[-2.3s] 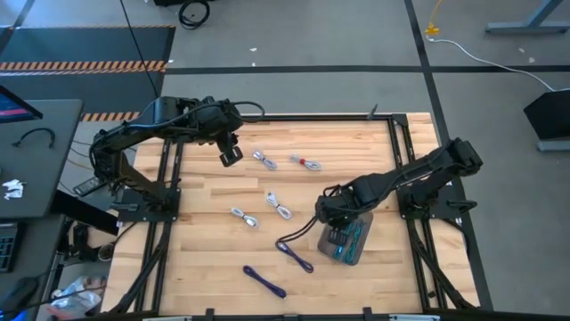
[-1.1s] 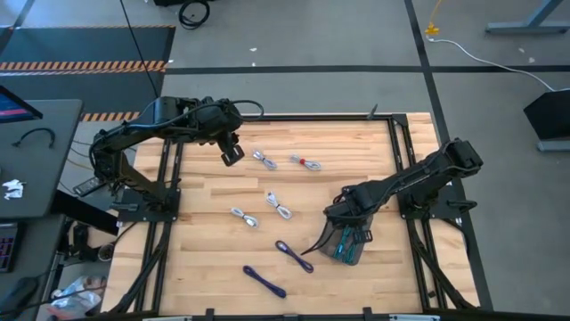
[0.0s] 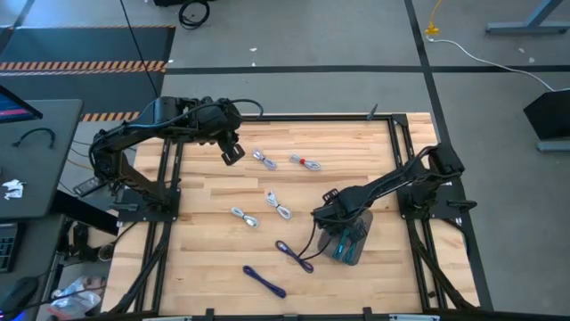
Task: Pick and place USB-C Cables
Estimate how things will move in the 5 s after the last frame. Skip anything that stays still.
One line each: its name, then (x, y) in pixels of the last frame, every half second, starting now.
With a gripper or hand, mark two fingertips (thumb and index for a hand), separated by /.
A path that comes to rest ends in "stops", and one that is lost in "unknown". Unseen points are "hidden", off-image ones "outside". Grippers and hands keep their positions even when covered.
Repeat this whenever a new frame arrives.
dark blue coiled cable: (295, 257) (295, 257) (295, 257) (295, 257) (295, 257) (295, 257) (295, 257) (295, 257) (293, 253) (288, 242) (283, 232)
robot's left gripper: (233, 126)/(238, 135) (233, 127)/(238, 135) (233, 127)/(238, 135) (233, 127)/(238, 135) (233, 127)/(237, 135) (226, 129)/(230, 138) (231, 146)/(232, 155) (232, 152)/(233, 161) stops
robot's right gripper: (342, 221)/(341, 220) (342, 222)/(340, 220) (339, 223)/(337, 220) (339, 222)/(336, 215) (324, 219)/(322, 212) (293, 232)/(293, 224) (290, 243)/(292, 236) (298, 265)/(300, 256) (302, 273)/(304, 263) (301, 264)/(302, 263) (293, 250)/(293, 250)

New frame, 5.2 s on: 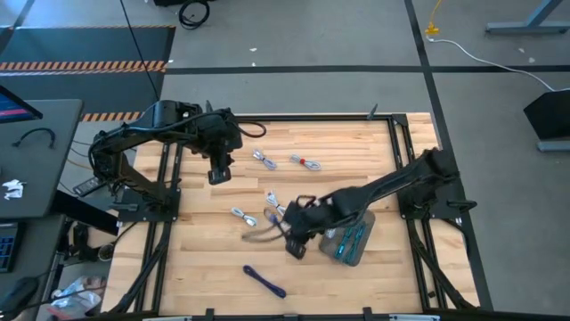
dark blue coiled cable: (281, 227) (338, 220) hidden hidden hidden hidden (354, 243) stops
robot's right gripper: (288, 236)/(288, 236) (329, 231)/(329, 231) (357, 244)/(357, 244) (352, 246)/(352, 246) (353, 248)/(354, 248) (347, 245)/(352, 246) (317, 220)/(322, 219) (318, 173)/(322, 171) (308, 172)/(312, 167) (312, 175)/(316, 168) (314, 169)/(318, 161)

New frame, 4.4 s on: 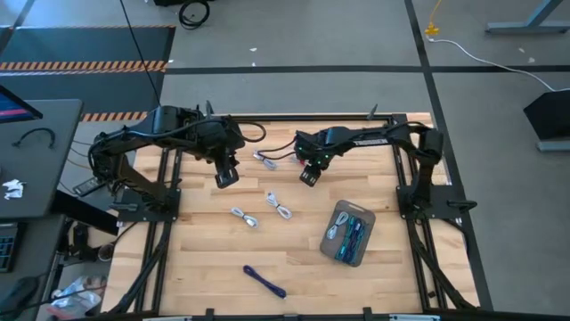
white cable with red tie: (306, 162) (306, 162) (306, 161) (306, 159) hidden (351, 134) hidden hidden hidden hidden hidden
robot's right gripper: (310, 176)/(315, 169) (315, 169)/(319, 161) (314, 172)/(317, 165) (313, 171)/(314, 170) (324, 153)/(324, 153) (352, 165)/(352, 165) (350, 219)/(350, 219) (340, 233)/(340, 233) (338, 243)/(338, 243) (336, 239)/(336, 239) (334, 236)/(334, 236)

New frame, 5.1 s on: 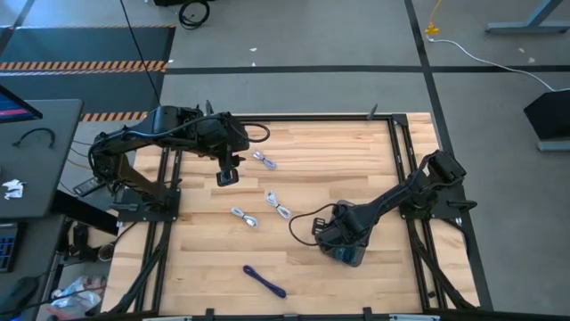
robot's left gripper: (243, 149)/(245, 159) (243, 149)/(245, 159) (243, 149)/(245, 159) (243, 149)/(245, 159) (238, 151)/(239, 160) (233, 163)/(234, 172) stops
robot's right gripper: (334, 236)/(334, 236) (331, 236)/(333, 237) (330, 236)/(334, 237) (336, 239)/(341, 239) (316, 216)/(321, 215) (295, 160)/(298, 156) (330, 149)/(333, 145) (354, 191)/(358, 186) (343, 207)/(349, 198) (349, 208)/(354, 200) (346, 206)/(346, 206)

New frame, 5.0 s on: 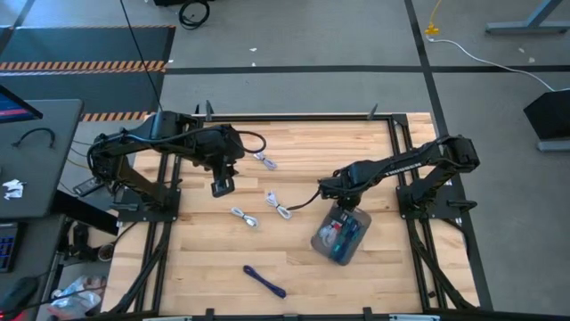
gray plastic bin: (341, 232) (340, 210) (326, 191) stops
white coiled cable: (330, 226) (328, 206) (315, 187) stops
dark blue coiled cable: (346, 242) (345, 219) (330, 199) stops
white cable with red tie: (334, 231) (331, 210) (318, 192) stops
robot's left gripper: (236, 164)/(238, 173) (236, 164)/(238, 173) (236, 164)/(239, 172) (236, 164)/(239, 172) (236, 163)/(239, 172) (234, 142)/(237, 151) (256, 158)/(257, 165) (262, 164)/(259, 174) (264, 154)/(259, 163) stops
robot's right gripper: (346, 206)/(346, 206) (342, 185)/(342, 185) (322, 164)/(322, 164) (325, 164)/(325, 163) (317, 161)/(319, 157) (289, 127)/(290, 122) (295, 111)/(295, 104) (305, 123)/(302, 116) (328, 122)/(321, 114) (342, 134)/(334, 125) (342, 134)/(334, 125)

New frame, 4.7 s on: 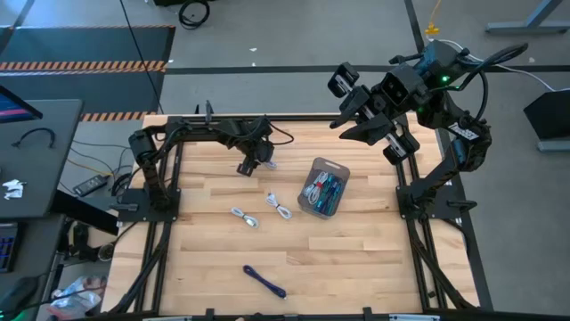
pale lavender coiled cable: (265, 160) (264, 161) (266, 161) (283, 155) (312, 158) (320, 174) (322, 169) (320, 170) hidden hidden hidden
human hand: outside outside outside outside outside outside outside (558, 186)/(562, 195) (517, 106)/(515, 115) (502, 43)/(501, 51) (516, 34)/(518, 40)
robot's left gripper: (265, 154)/(260, 163) (265, 159)/(260, 168) (262, 163)/(262, 165) (284, 155)/(284, 157) (309, 160)/(309, 161) (320, 179)/(321, 180) (322, 167)/(323, 168) (322, 176)/(323, 176) (322, 183)/(324, 183) stops
robot's right gripper: (342, 134)/(334, 125) (342, 134)/(334, 125) (341, 135)/(333, 126) (340, 134)/(333, 125) (329, 104)/(323, 96) (319, 63)/(317, 54) (340, 24)/(341, 23) (348, 19)/(348, 18) stops

